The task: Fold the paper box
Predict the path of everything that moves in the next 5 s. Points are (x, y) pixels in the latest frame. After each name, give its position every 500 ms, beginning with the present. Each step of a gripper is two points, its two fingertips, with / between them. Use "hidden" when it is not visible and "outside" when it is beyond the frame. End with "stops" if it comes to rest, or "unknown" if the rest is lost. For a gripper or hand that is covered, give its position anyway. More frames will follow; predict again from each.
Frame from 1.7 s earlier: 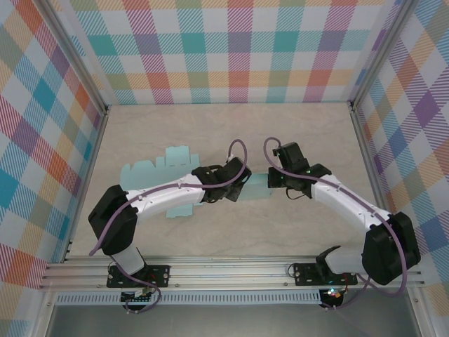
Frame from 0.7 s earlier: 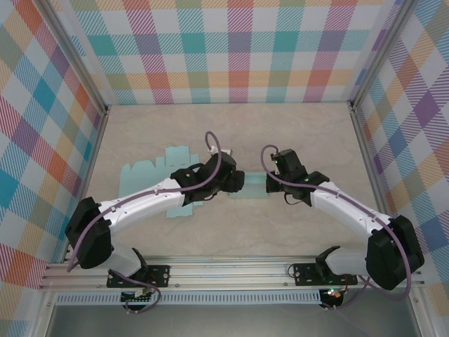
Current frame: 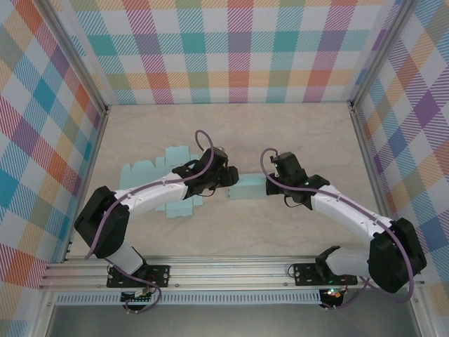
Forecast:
robot's left gripper: (223, 177)/(234, 175) (226, 179)/(234, 177) (228, 179)/(235, 178) (232, 177)/(236, 177) (233, 175)/(234, 175) (232, 175)/(233, 175) (232, 175)/(232, 175) (231, 175)/(234, 175) (218, 178)/(232, 177) (177, 172)/(203, 166) (157, 176)/(183, 168)
robot's right gripper: (270, 181)/(271, 181) (267, 186)/(276, 185) (259, 178)/(283, 180) (253, 180)/(277, 183) (253, 179)/(276, 182) (266, 183)/(274, 185) (274, 187)/(275, 188) (266, 185)/(277, 185) (251, 188)/(272, 177) (247, 189)/(264, 171) (248, 194)/(263, 174)

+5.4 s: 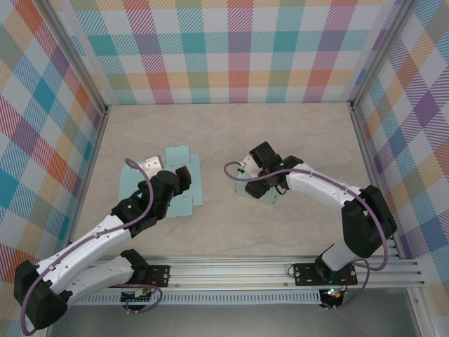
folded light blue paper box: (257, 187) (263, 172) (268, 157) (272, 148) stops
light blue paper box blank: (163, 183) (163, 183) (163, 183) (163, 183) (163, 183) (163, 183) (163, 183) (181, 187) (194, 191) stops
robot's left gripper: (154, 178)/(180, 169) (154, 179)/(180, 170) (150, 179)/(175, 169) (149, 180)/(175, 171) (157, 178)/(183, 172) (151, 187)/(168, 177) (158, 187)/(164, 183) (178, 191)/(181, 188) (191, 196)/(194, 194) stops
robot's right gripper: (251, 189)/(260, 177) (260, 172)/(267, 164) (262, 148)/(269, 140) (258, 159)/(273, 143) (242, 154)/(267, 146) (220, 169)/(238, 168) (213, 167)/(230, 168) (219, 179)/(236, 182) (229, 189)/(244, 195) (225, 193)/(236, 199) (221, 192)/(226, 196)

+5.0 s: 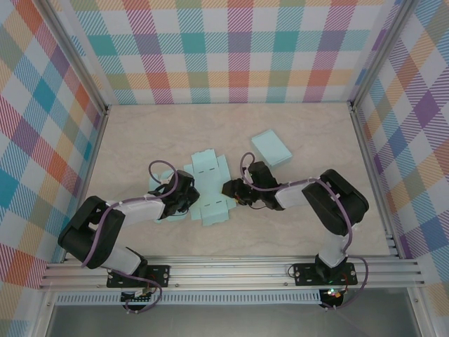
light blue paper box blank: (195, 190) (198, 186) (207, 183) (214, 187) (216, 190) (218, 190) (220, 187) (227, 183) (236, 180) stops
robot's left gripper: (192, 196)/(195, 194) (179, 189)/(194, 178) (160, 150)/(184, 147) (193, 121)/(205, 138) (211, 137)/(215, 156) (212, 147)/(213, 155) (211, 152)/(211, 152) (210, 158)/(210, 158) stops
robot's right gripper: (221, 192)/(227, 196) (224, 187)/(225, 187) (235, 181)/(235, 181) (239, 179)/(239, 178) (238, 177)/(238, 176) (241, 177)/(241, 177) (242, 174)/(244, 172) (253, 170)/(264, 162) (266, 154)/(278, 155) (253, 144)/(266, 147) (248, 147)/(259, 150)

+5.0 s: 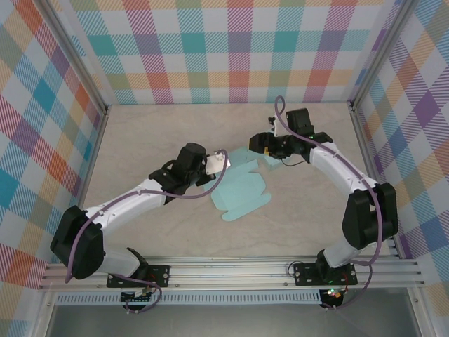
light blue paper box blank: (235, 178) (240, 180) (245, 182) (243, 186) (241, 191) (239, 200) (241, 199) (243, 197) (245, 195) (249, 190) (253, 187)
robot's left gripper: (212, 160)/(212, 161) (213, 165)/(213, 166) (215, 169)/(215, 169) (213, 175)/(214, 176) (207, 177)/(207, 178) (212, 180)/(212, 180) (213, 177)/(214, 178) (215, 177)/(215, 178) (220, 173)/(220, 173) (220, 170)/(220, 171) (227, 171)/(228, 172)
robot's right gripper: (248, 147)/(259, 150) (246, 149)/(254, 153) (238, 153)/(245, 157) (258, 160)/(269, 163) (275, 176)/(285, 180) (269, 185)/(279, 187) (262, 185)/(271, 186) (259, 182)/(266, 183) (257, 183)/(260, 184) (262, 176)/(267, 178) (295, 164)/(303, 168)

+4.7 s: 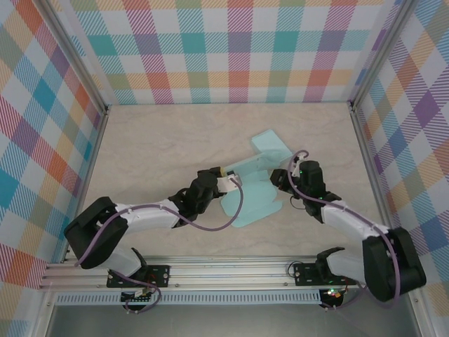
robot's right gripper: (272, 173)/(279, 176) (299, 150)/(306, 155) (283, 140)/(286, 142) (271, 153)/(274, 155) (266, 157)/(270, 160) (267, 161)/(273, 164) (266, 166)/(273, 168) (267, 165)/(273, 168) (281, 139)/(286, 141) (269, 148)/(273, 150) (266, 161)/(271, 163)

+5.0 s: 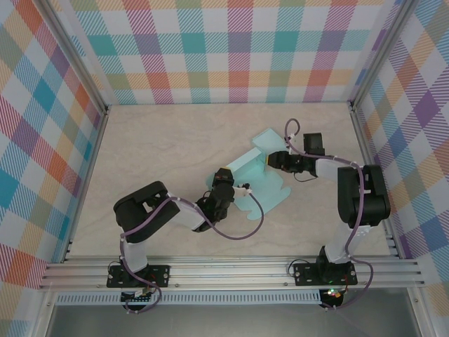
light blue paper box blank: (252, 181) (252, 181) (252, 180) (250, 179) (247, 177) (247, 180) (246, 182) (246, 184) (246, 185) (244, 186) (241, 187)
robot's left gripper: (225, 168)/(225, 168) (225, 167)/(225, 168) (225, 168)/(225, 168) (224, 167)/(224, 167) (225, 163)/(225, 163) (205, 143)/(222, 158) (160, 153)/(189, 152) (181, 166)/(207, 166) (189, 170)/(214, 170) (200, 166)/(224, 164) (197, 169)/(220, 164)
robot's right gripper: (265, 161)/(271, 163) (260, 164)/(267, 165) (257, 160)/(265, 160) (254, 158)/(262, 156) (255, 160)/(256, 159) (256, 163)/(258, 162) (262, 163)/(263, 163) (260, 166)/(261, 166) (258, 168)/(259, 168) (259, 169)/(260, 169) (258, 172)/(260, 172)

